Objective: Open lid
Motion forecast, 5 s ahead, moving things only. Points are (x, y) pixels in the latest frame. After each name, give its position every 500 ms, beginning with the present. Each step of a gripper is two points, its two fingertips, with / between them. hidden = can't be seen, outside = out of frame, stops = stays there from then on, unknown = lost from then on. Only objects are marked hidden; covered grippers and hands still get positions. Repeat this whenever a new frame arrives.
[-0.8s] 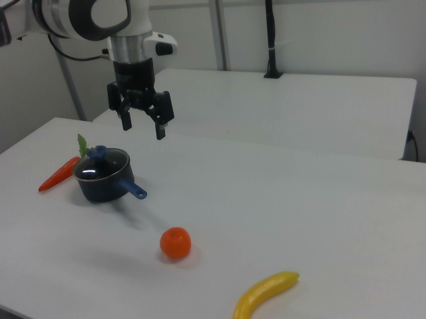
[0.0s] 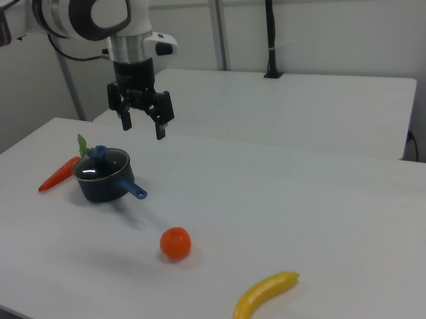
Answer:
gripper: (161, 138)/(130, 130) (161, 138)/(130, 130) (161, 138)/(130, 130) (161, 138)/(130, 130) (161, 138)/(130, 130) (160, 138)/(129, 130) (161, 138)/(131, 130) (153, 135)/(132, 124) (130, 124)/(112, 112) (115, 133)/(97, 122) (108, 145)/(90, 134)

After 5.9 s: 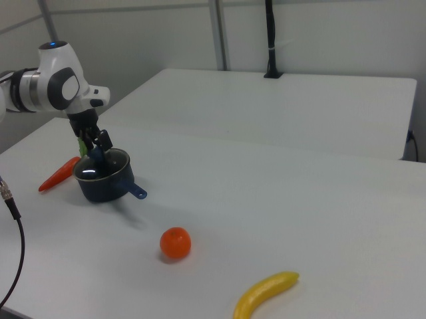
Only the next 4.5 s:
glass lid with blue knob: (102, 163) (103, 156) (104, 149) (132, 154) (178, 166) (208, 179) (214, 192) (215, 195) stops
gripper: (107, 158)/(92, 149) (103, 158)/(91, 152) (104, 152)/(93, 146) (130, 132)/(119, 124) (192, 154)/(181, 145) (212, 178)/(201, 169) (216, 191)/(205, 182) (220, 195)/(206, 183) (212, 167)/(195, 152) (182, 149)/(161, 138)

